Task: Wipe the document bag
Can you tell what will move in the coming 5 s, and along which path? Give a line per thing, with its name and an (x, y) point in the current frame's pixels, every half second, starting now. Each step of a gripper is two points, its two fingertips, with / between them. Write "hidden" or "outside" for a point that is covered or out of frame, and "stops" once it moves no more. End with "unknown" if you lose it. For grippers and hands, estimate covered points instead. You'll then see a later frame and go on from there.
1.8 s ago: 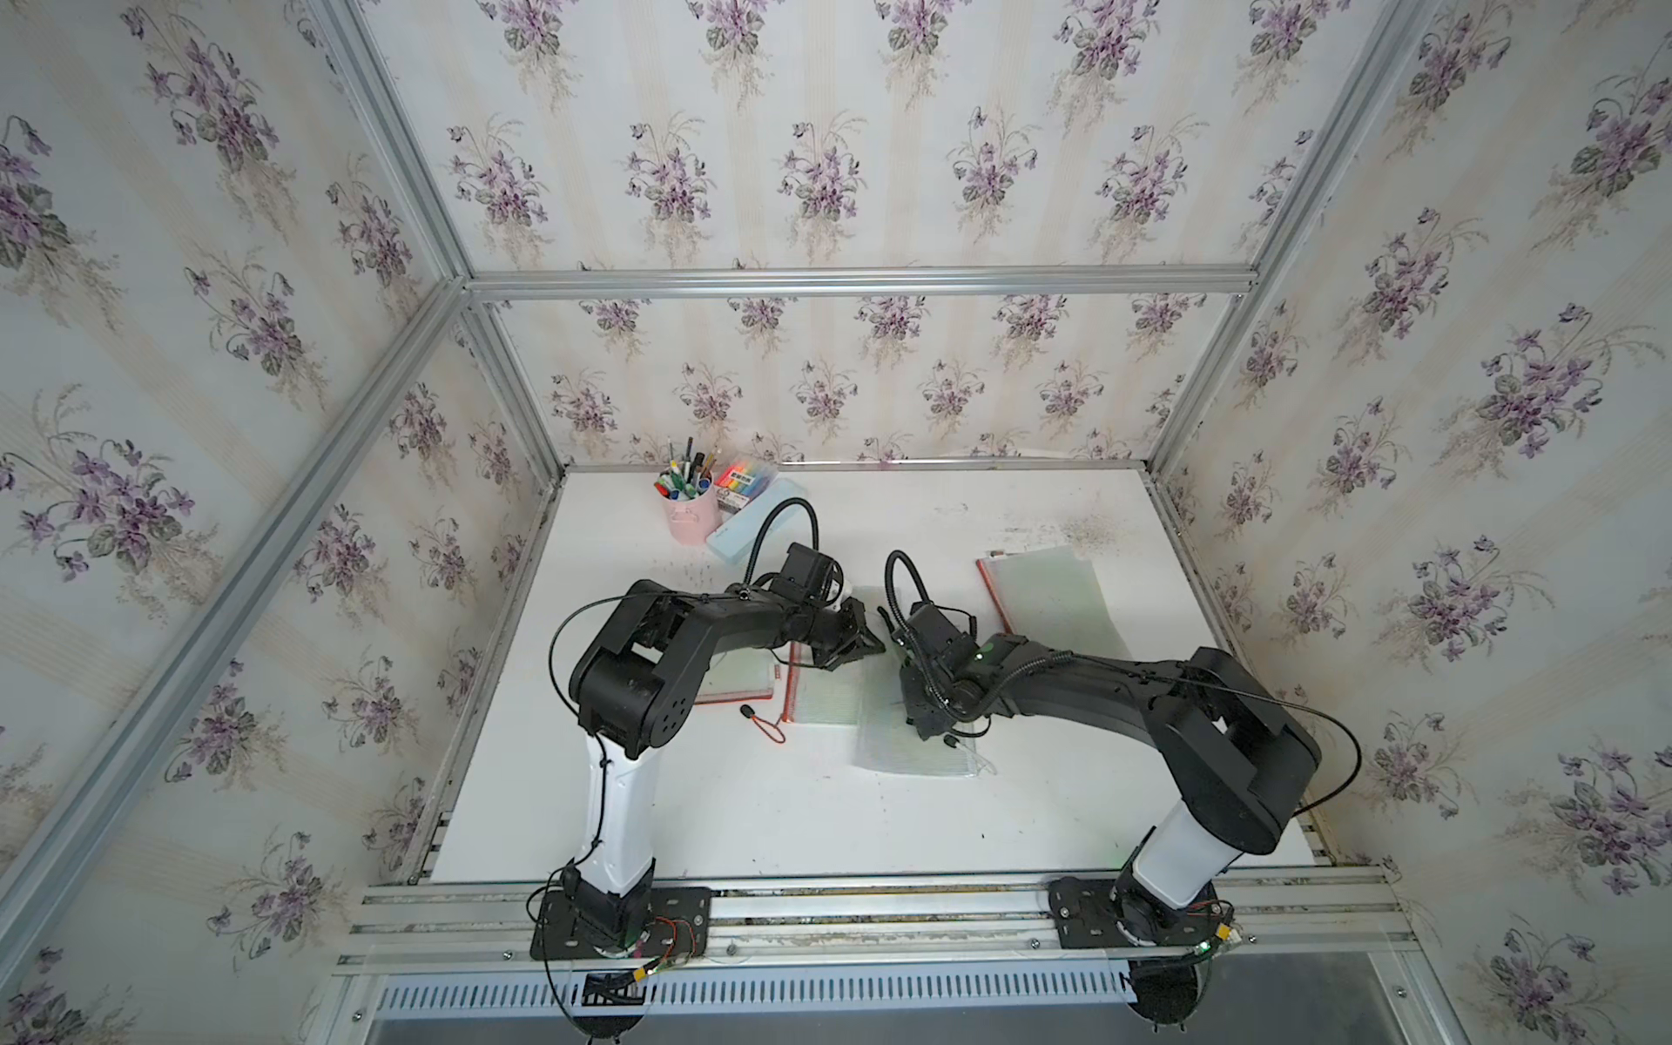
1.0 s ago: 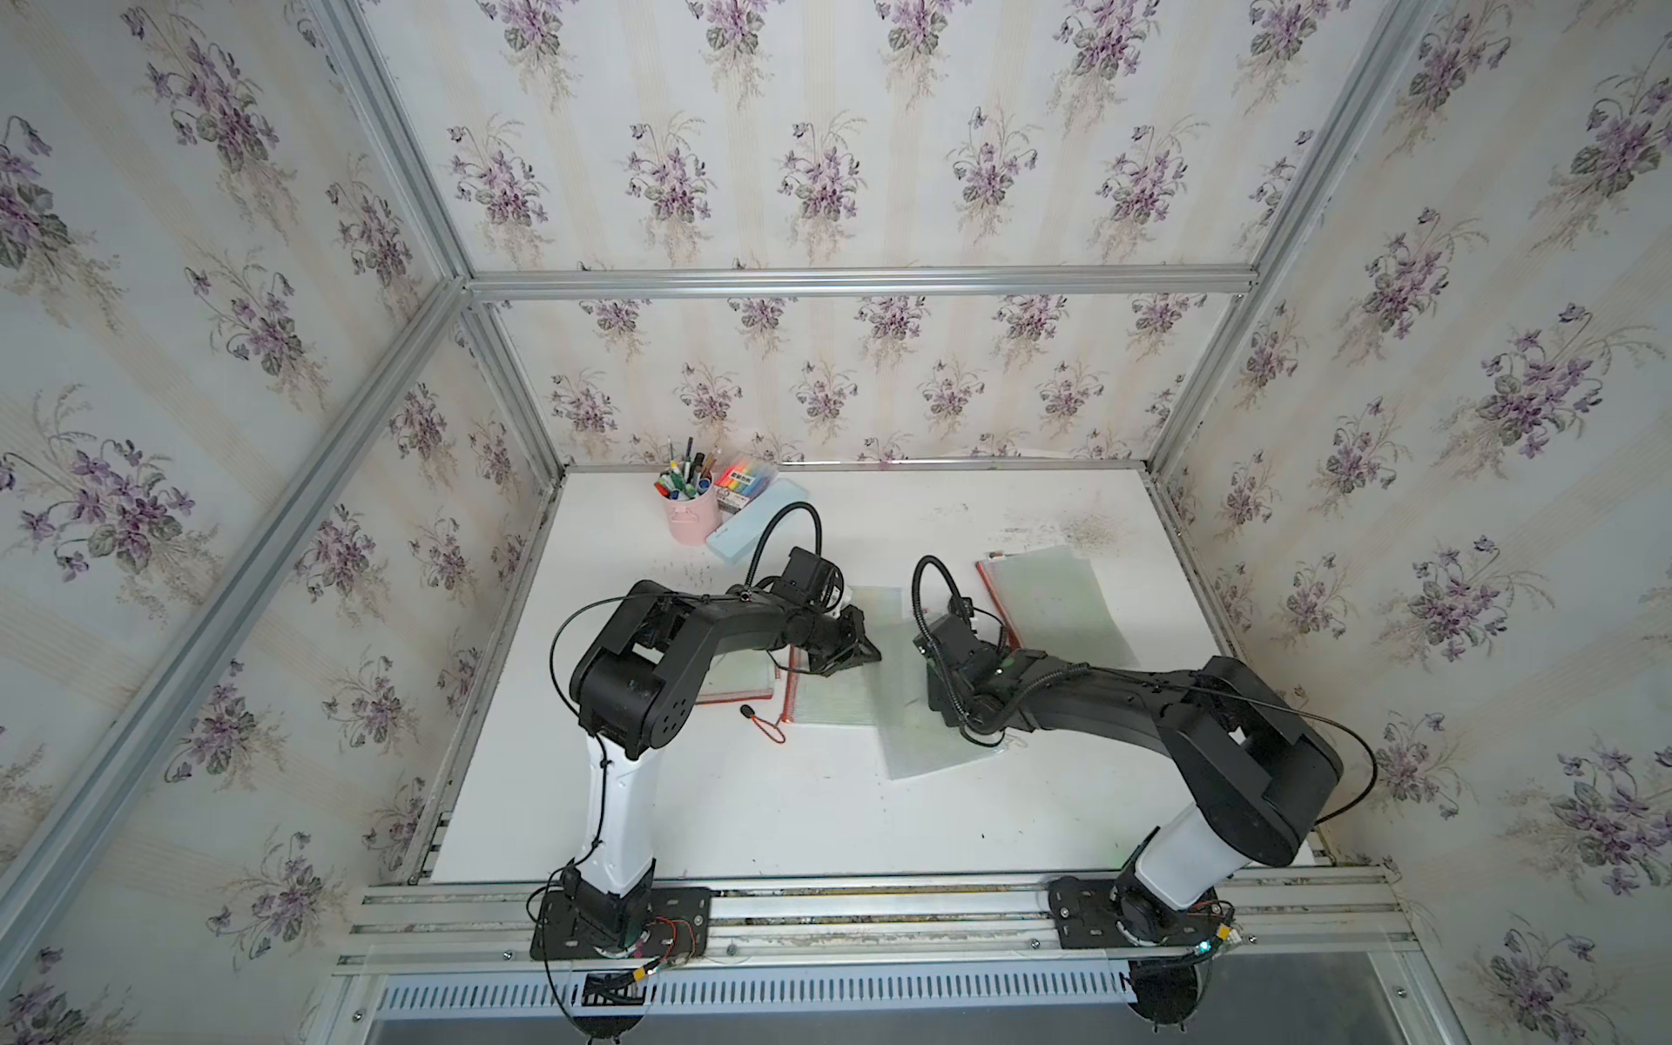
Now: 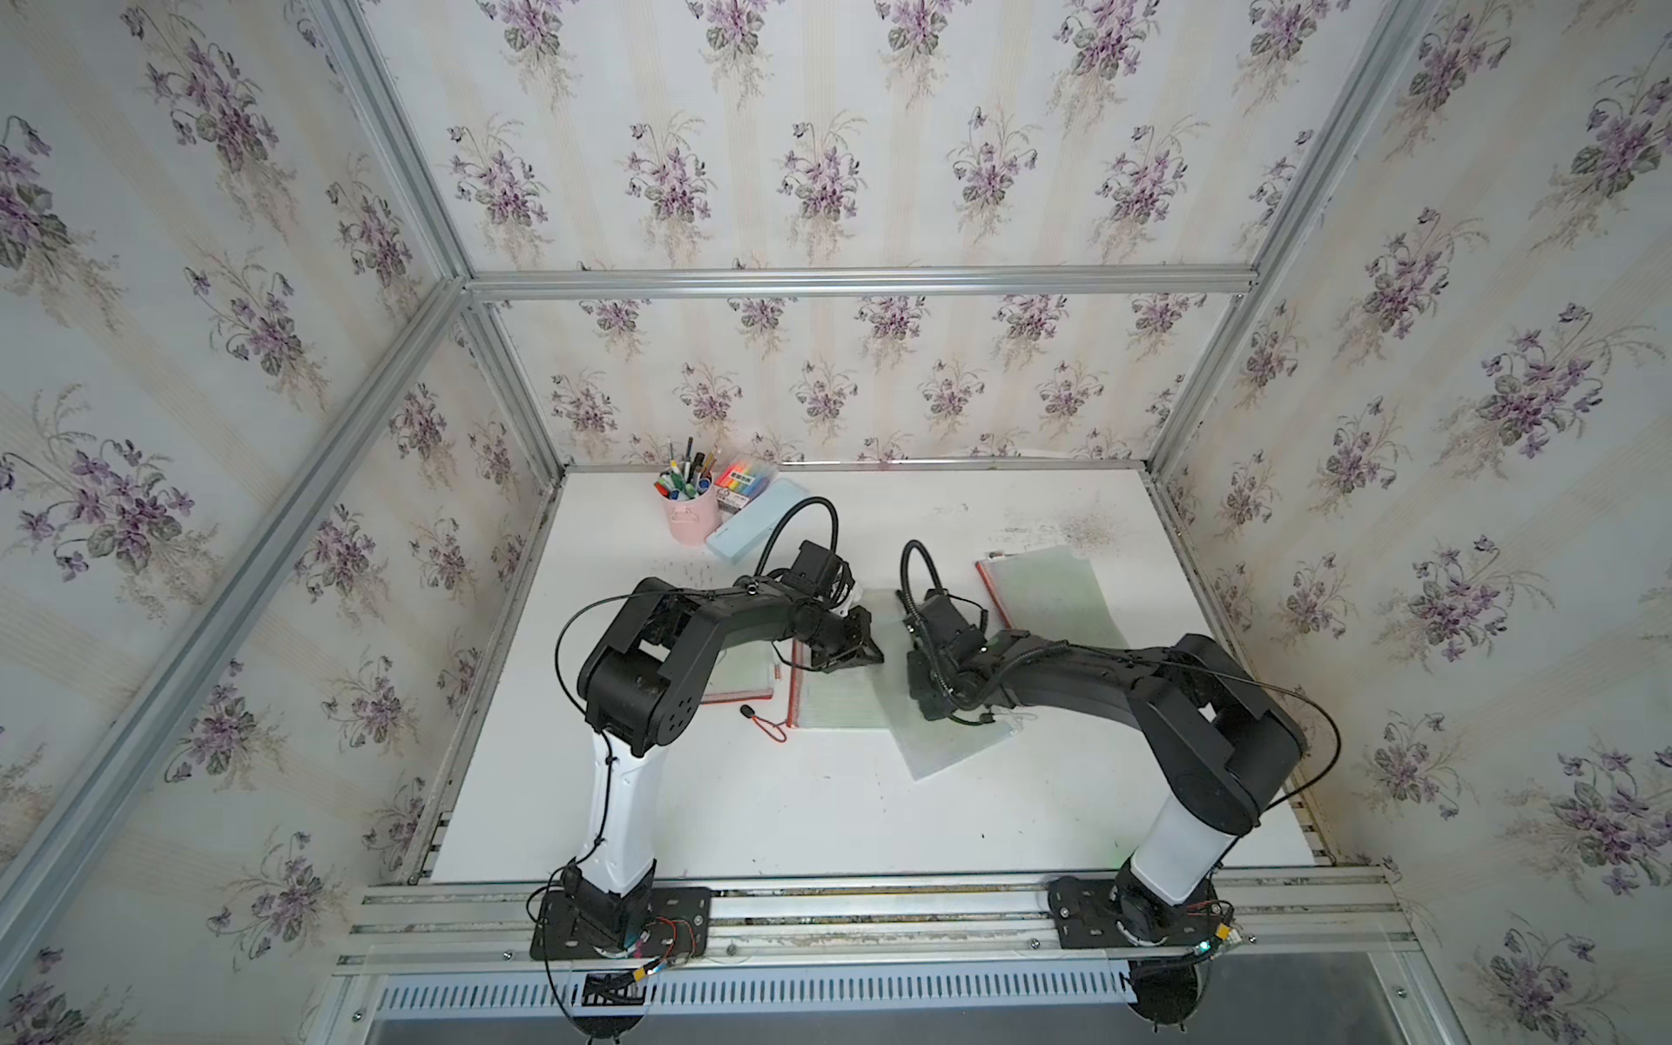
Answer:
dark grey cloth: (927, 682) (951, 711) (961, 713) (936, 671) (945, 605) (1044, 564) (1181, 541) (1149, 567) (1131, 580) (947, 606) (865, 635)
translucent document bag with white zipper: (940, 698) (933, 700) (933, 696) (936, 693) (925, 678) (968, 654) (1053, 630) stops
robot's left gripper: (880, 660)/(881, 659) (880, 660)/(881, 659) (881, 659)/(882, 658) (884, 659)/(885, 659) (876, 657)/(878, 656) (962, 601)/(963, 601) (1035, 581)/(1036, 581) (1017, 576)/(1020, 574) (942, 564)/(996, 562) (778, 624)/(836, 618) (786, 639)/(840, 627)
robot's right gripper: (922, 674)/(932, 673) (942, 703)/(953, 702) (944, 710)/(955, 710) (909, 665)/(921, 665) (918, 592)/(929, 592) (1099, 516)/(1110, 520) (1195, 506)/(1207, 512) (1163, 537)/(1174, 542) (1135, 551)/(1146, 556) (921, 572)/(932, 570) (863, 625)/(873, 622)

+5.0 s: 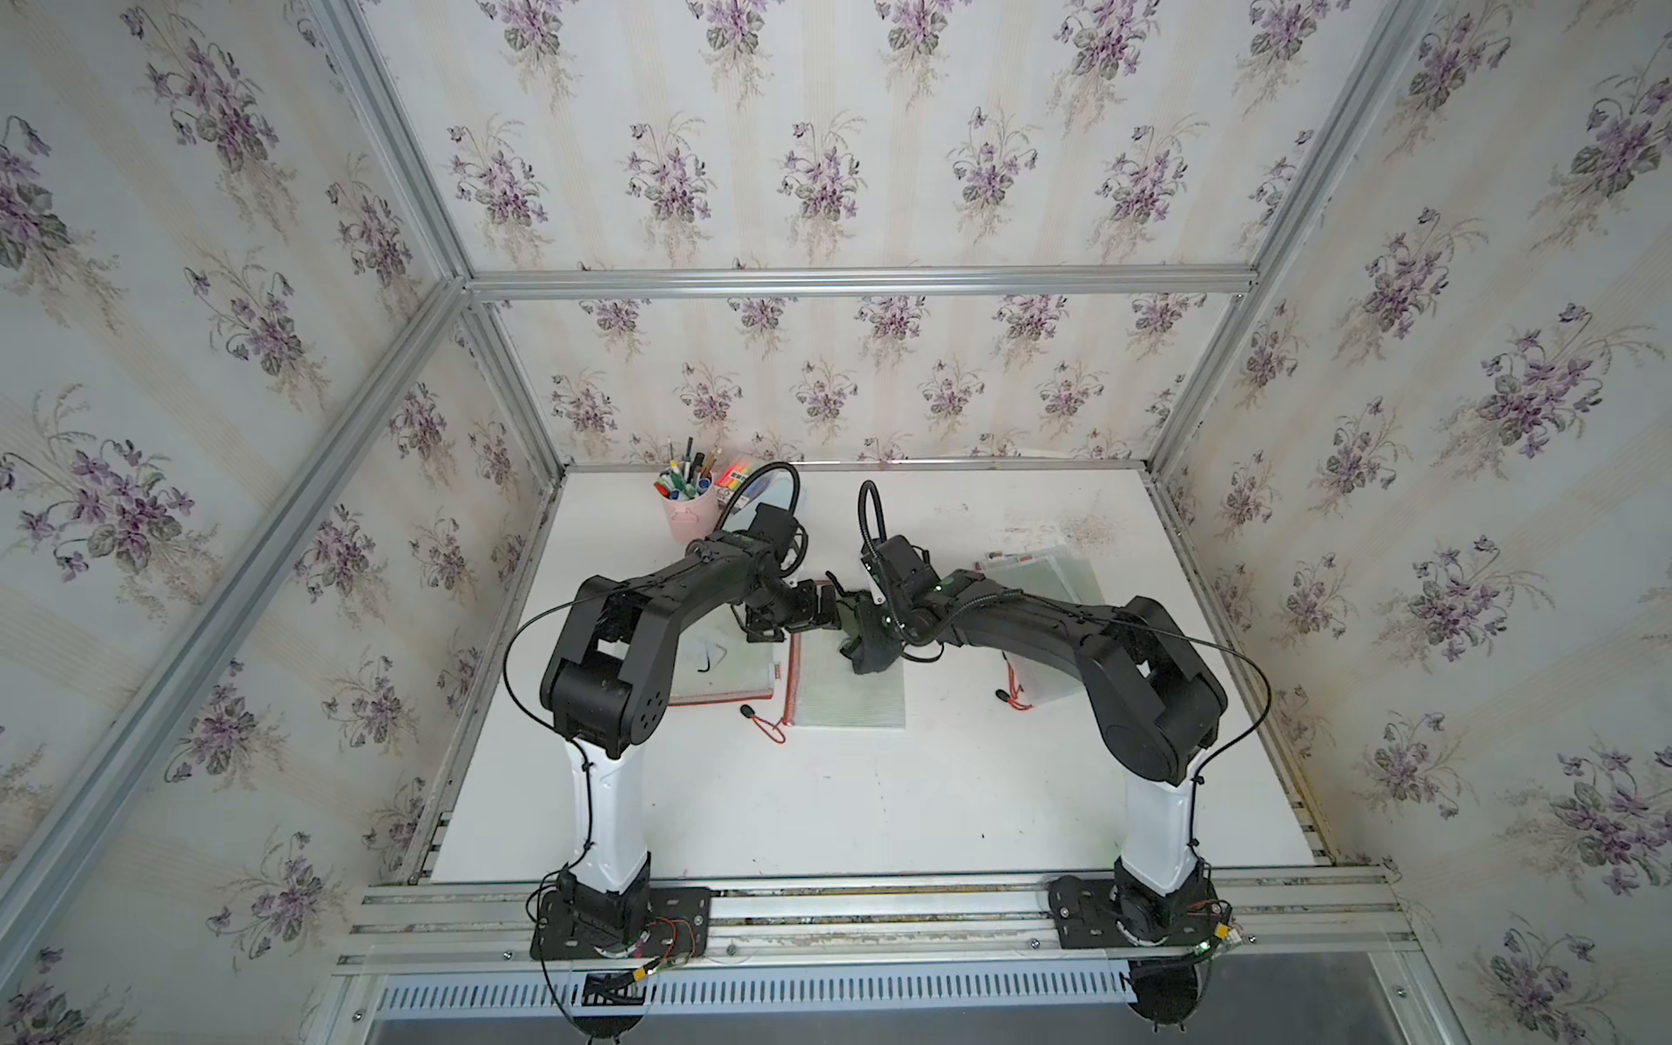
dark grey cloth: (865, 635) (860, 639) (857, 640) (867, 640) (874, 671) (877, 676) (880, 675) (882, 674) (917, 666) stops
green document bag with red zipper: (846, 656) (846, 651) (846, 643) (849, 645) (873, 678) (884, 682) (892, 680) stops
robot's left gripper: (786, 639)/(840, 627) (812, 633)/(858, 615) (828, 611)/(857, 588) (817, 631)/(823, 628) (834, 670)/(835, 669) (845, 678)/(846, 677) stops
robot's right gripper: (863, 625)/(873, 622) (860, 641)/(869, 639) (855, 636)/(865, 634) (868, 634)/(877, 633) (853, 659)/(863, 656) (879, 664)/(889, 661) (899, 662)/(909, 660) (899, 649)/(909, 647) (904, 659)/(913, 657) (915, 656)/(924, 654) (903, 664)/(921, 660)

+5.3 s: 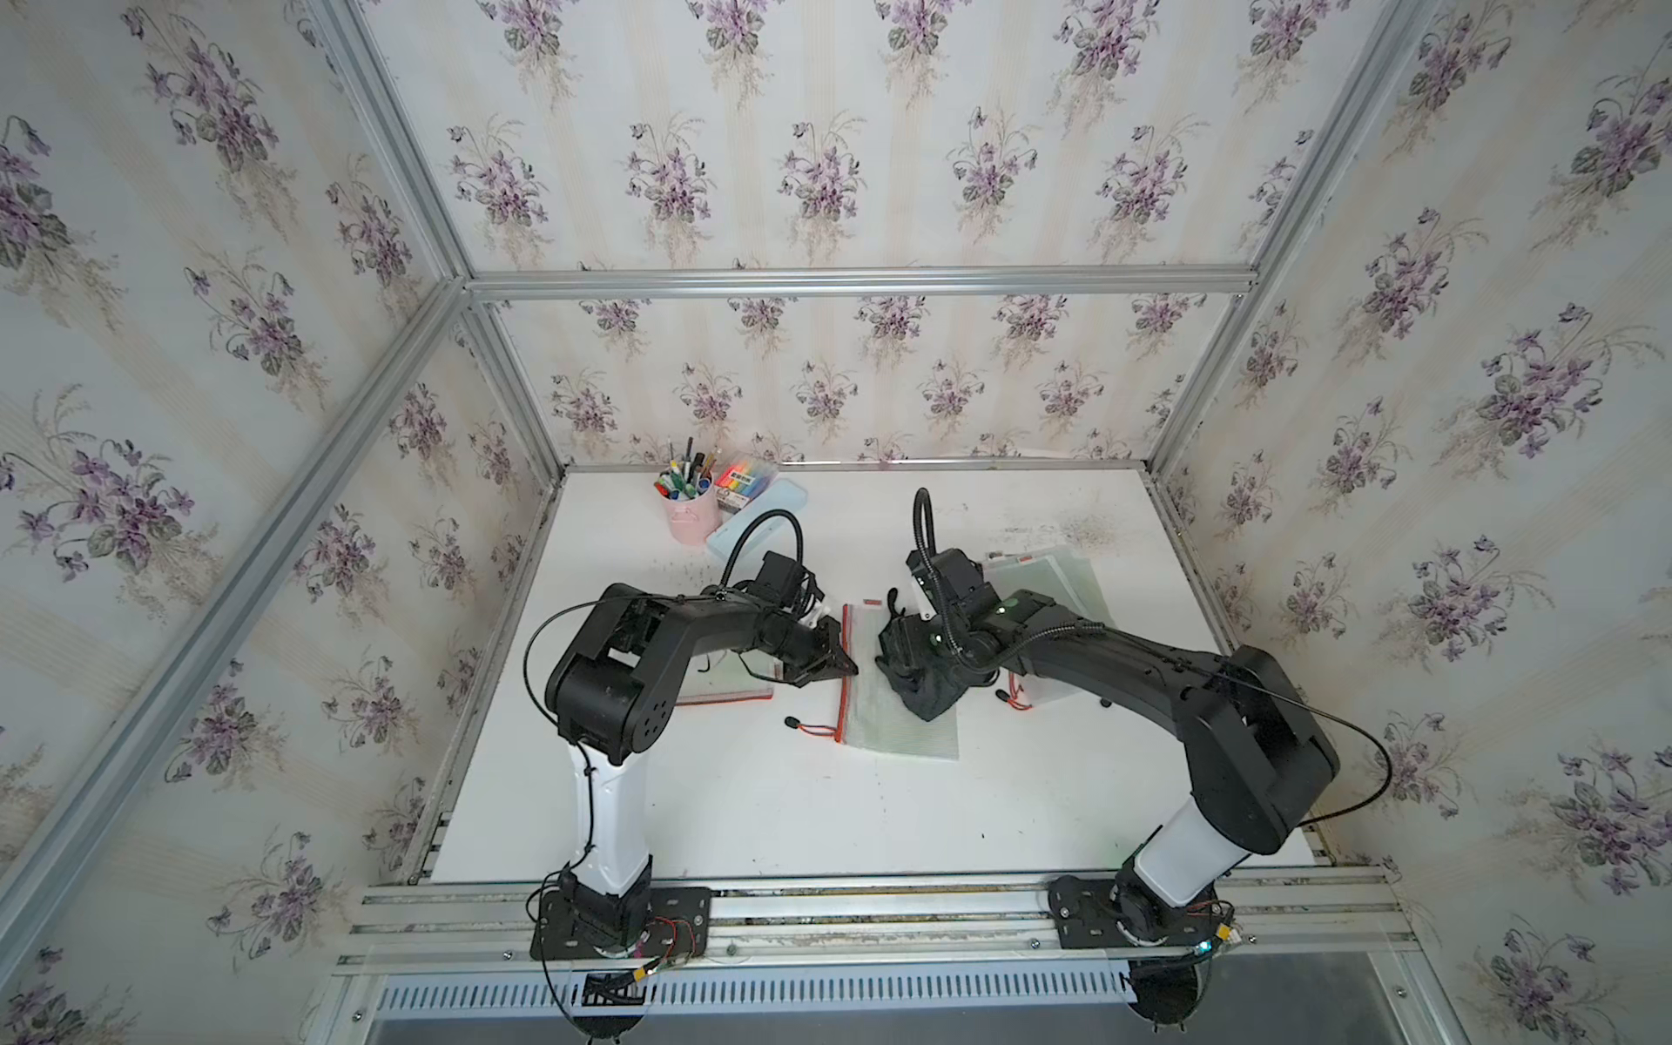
dark grey cloth: (914, 666) (910, 666) (917, 661) (945, 656) (886, 652) (903, 666) (937, 688) (938, 698) (917, 624) (940, 606) (978, 597)
green document bag with red zipper: (899, 679) (904, 673) (907, 669) (902, 679) (903, 676) (904, 674) (904, 674) (902, 674) (888, 671) (782, 652) (769, 657)
robot's left gripper: (854, 674)/(855, 673) (855, 675)/(856, 674) (855, 675)/(856, 675) (855, 677)/(856, 676) (856, 678)/(857, 677) (857, 675)/(858, 674) (859, 673)/(860, 672) (855, 673)/(856, 672) (843, 668)/(844, 668) (760, 609)/(761, 609) (813, 639)/(814, 640)
robot's right gripper: (892, 643)/(928, 634) (902, 677)/(955, 669) (921, 656)/(930, 654) (955, 638)/(965, 637) (861, 648)/(870, 646) (869, 652)/(878, 649) (892, 692)/(901, 689) (957, 696)/(968, 695) (917, 619)/(927, 618) (925, 586)/(937, 585) (971, 583)/(984, 583)

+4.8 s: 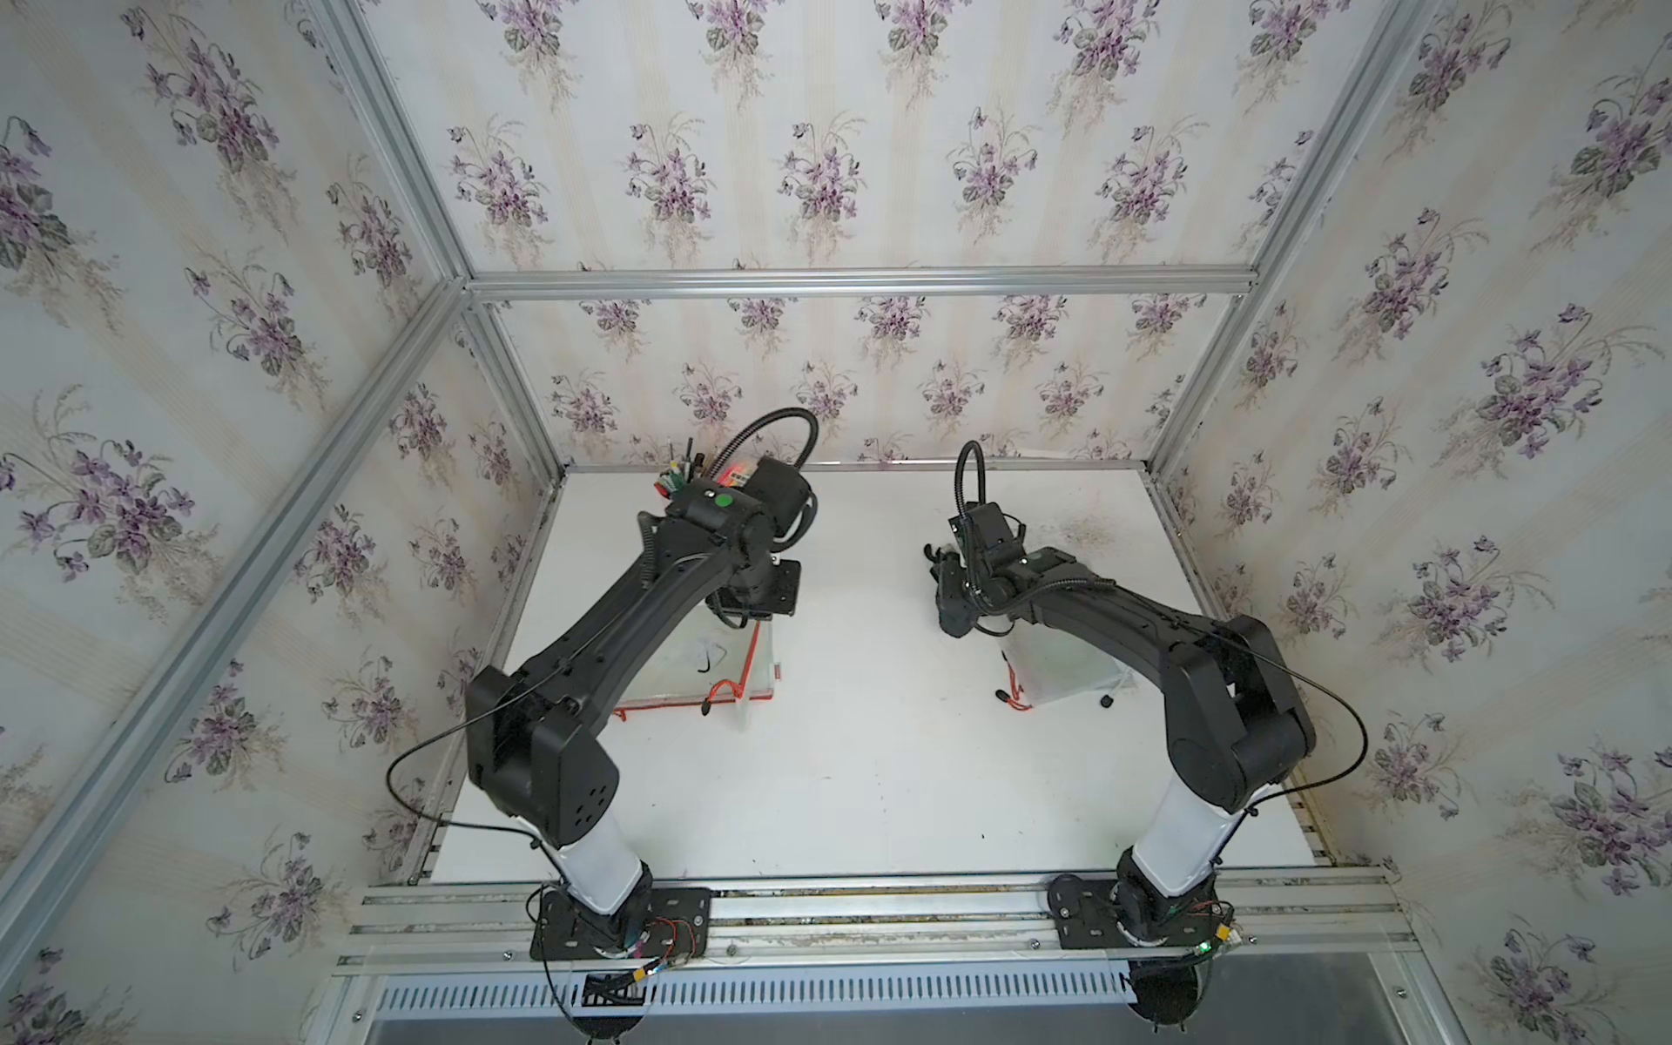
dark grey cloth: (954, 596) (1002, 599) (977, 603) (914, 661) (904, 653) (901, 651) (907, 664) (912, 690) (901, 679) stops
green document bag with red zipper: (718, 640) (832, 678) (862, 687) (852, 684) (846, 674) (844, 664) (861, 668) (891, 677) (880, 661) (886, 653) (893, 655)
robot's left gripper: (765, 612)/(767, 612) (886, 655)/(907, 659) (836, 633)/(890, 628) (804, 651)/(856, 646) (832, 647)/(875, 634) (839, 623)/(847, 620) (847, 654)/(848, 654) (861, 644)/(864, 641) (850, 628)/(861, 623) (854, 632)/(855, 632) (849, 632)/(850, 631)
robot's right gripper: (950, 584)/(962, 584) (1012, 586)/(1026, 588) (971, 589)/(987, 589) (906, 652)/(923, 650) (894, 647)/(910, 645) (892, 641)/(908, 639) (891, 602)/(908, 599) (909, 685)/(924, 684) (902, 676)/(916, 674) (910, 665)/(923, 662) (916, 665)/(930, 661)

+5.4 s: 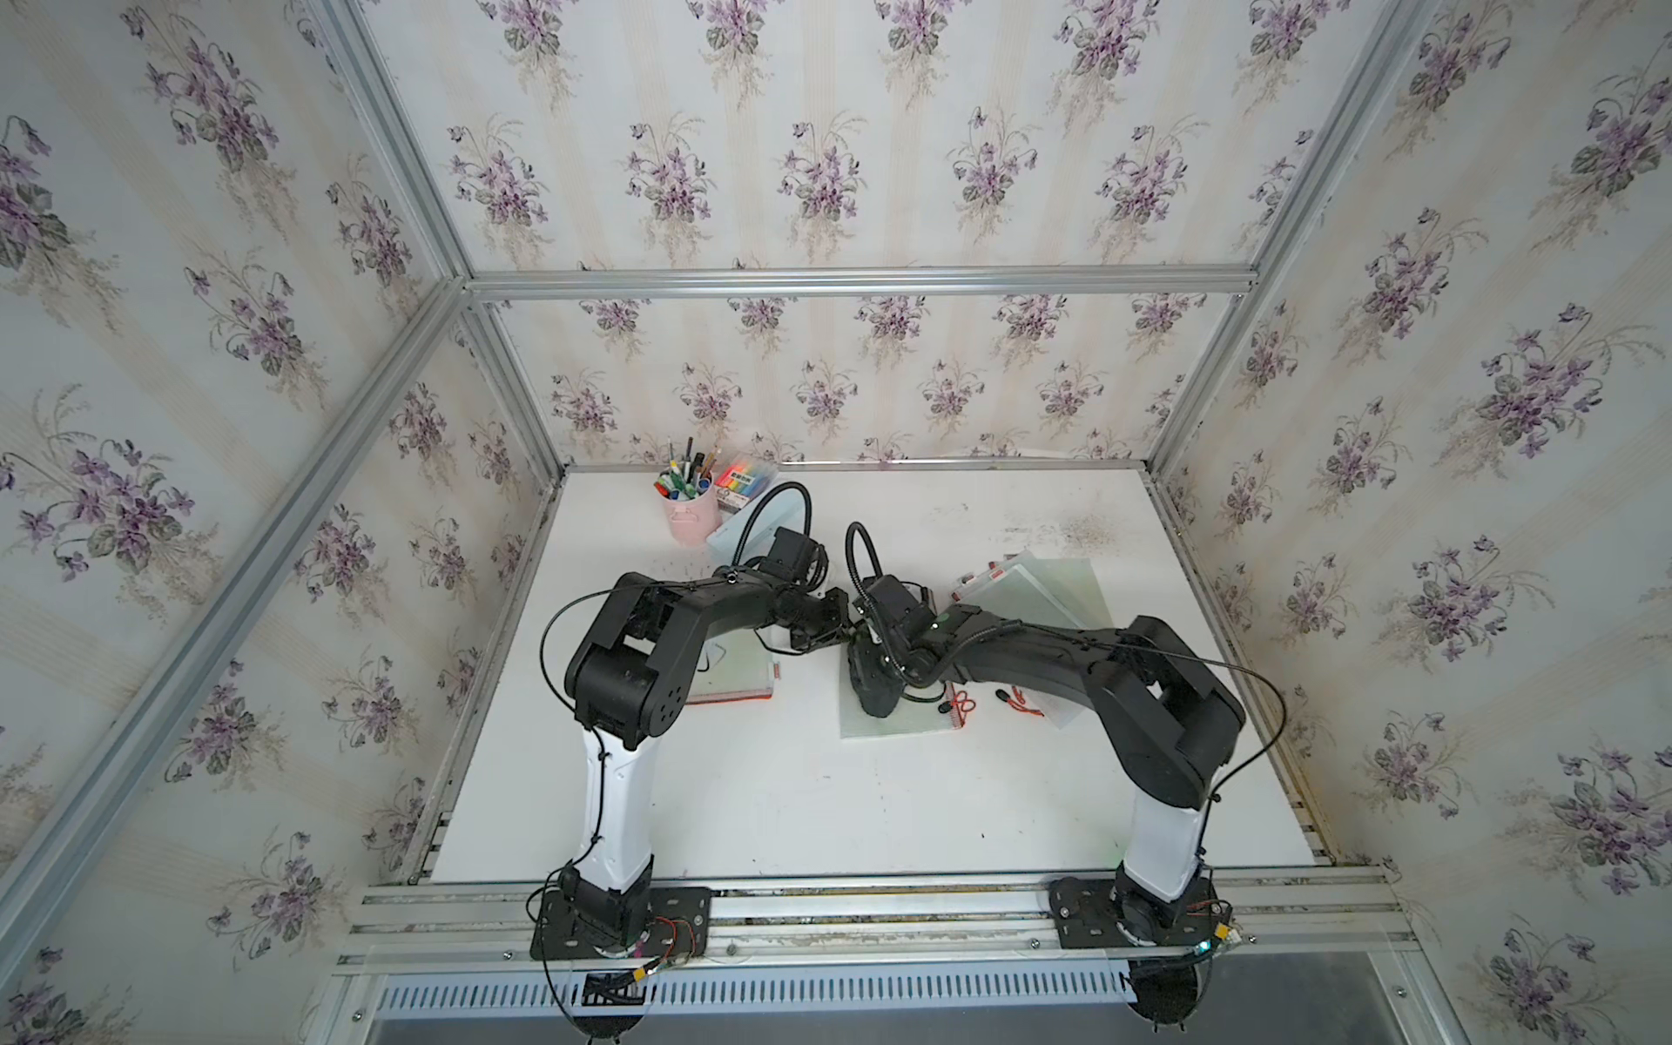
dark grey cloth: (873, 674) (912, 657) (897, 648) (910, 640) (894, 654) (881, 647) (900, 663) (912, 678) (930, 682) (900, 676) (902, 686)
robot's right gripper: (867, 663)/(879, 661) (887, 649)/(899, 648) (899, 635)/(911, 634) (894, 632)/(906, 631) (882, 636)/(895, 634) (884, 657)/(896, 655) (859, 615)/(871, 613) (922, 677)/(936, 675) (906, 628)/(919, 626) (891, 654)/(903, 652) (896, 722)/(908, 717)

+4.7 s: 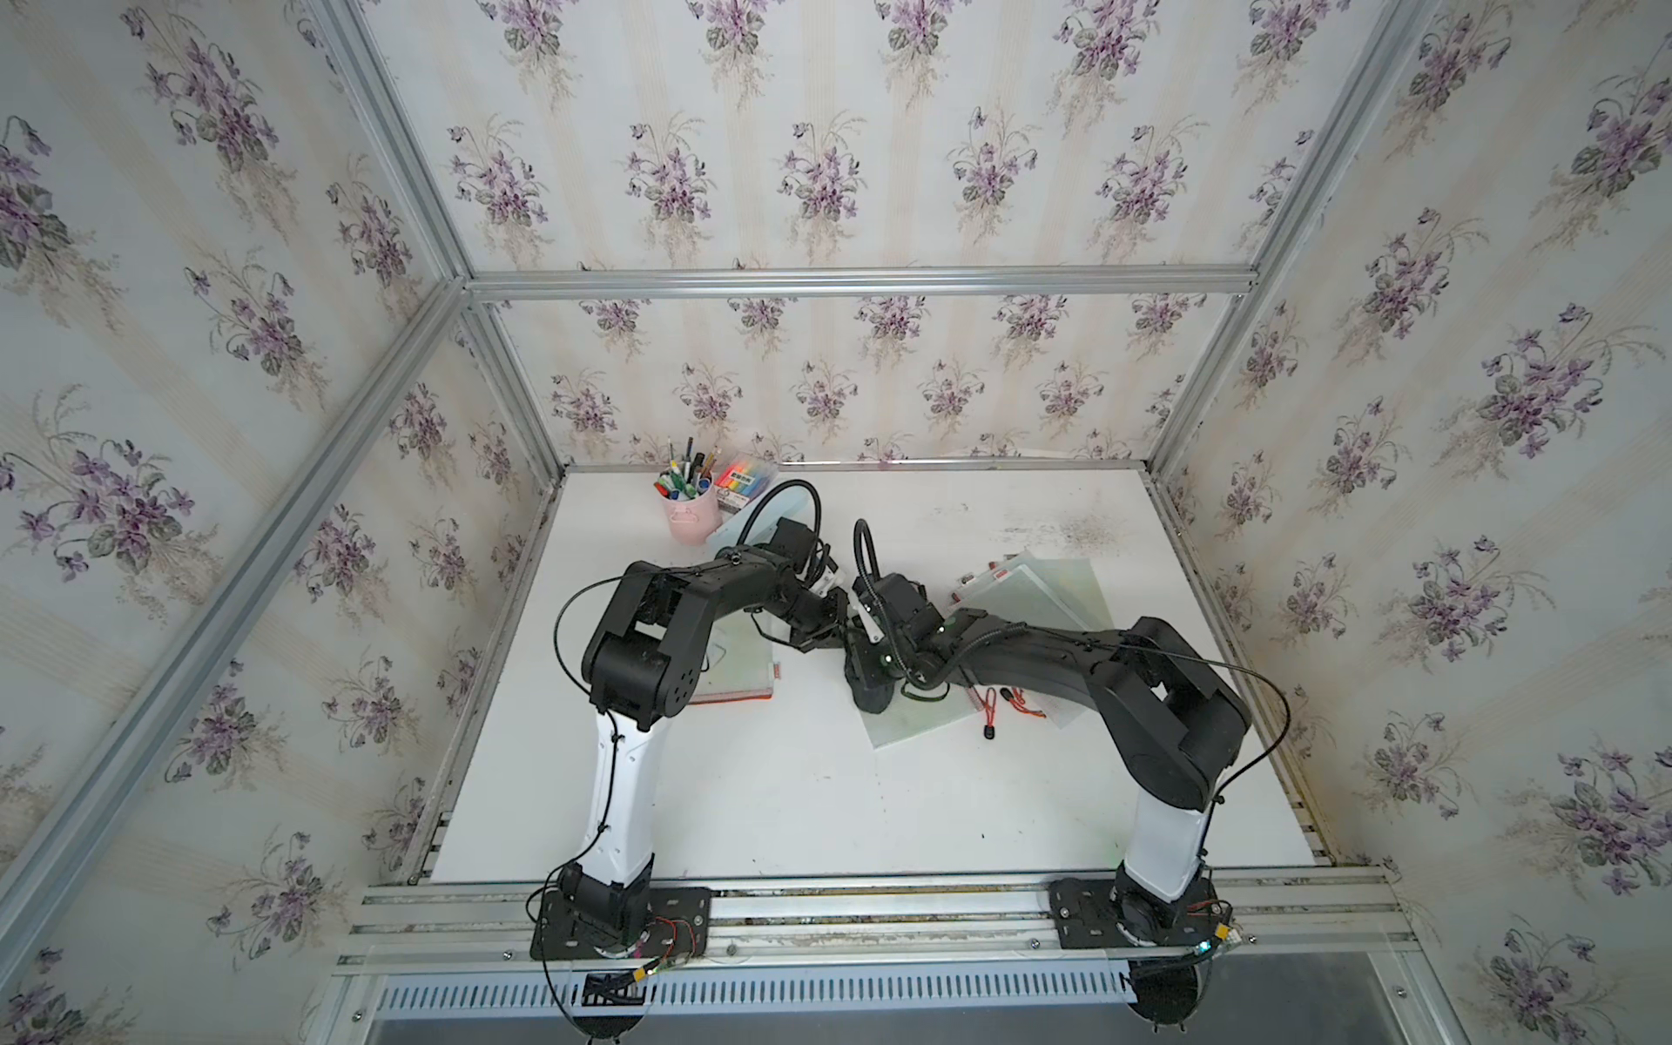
dark grey cloth: (867, 669) (924, 683) (974, 614) (1113, 533) (1121, 549) (1106, 573) (1011, 583) (898, 602) (895, 614) (895, 634) (878, 695)
green document bag with red zipper: (907, 661) (902, 658) (904, 652) (991, 632) (1029, 627) stops
green document bag with red zipper: (692, 656) (692, 656) (692, 656) (692, 656) (692, 656) (692, 656) (692, 656) (706, 656) (752, 652) (802, 645) (802, 645)
robot's left gripper: (860, 645)/(860, 645) (856, 644)/(856, 643) (852, 621)/(853, 621) (989, 602)/(990, 602) (992, 600)/(993, 600) (950, 629)/(989, 607) (783, 622)/(841, 612) (715, 677)/(762, 666) (812, 670)/(859, 660) (772, 584)/(824, 577) (752, 601)/(802, 603)
robot's right gripper: (853, 665)/(865, 661) (904, 652)/(917, 649) (976, 583)/(989, 583) (1122, 506)/(1137, 510) (1128, 528)/(1144, 532) (1113, 558)/(1128, 562) (1006, 561)/(1020, 562) (884, 586)/(897, 583) (888, 601)/(901, 599) (888, 626)/(901, 624) (867, 685)/(880, 681)

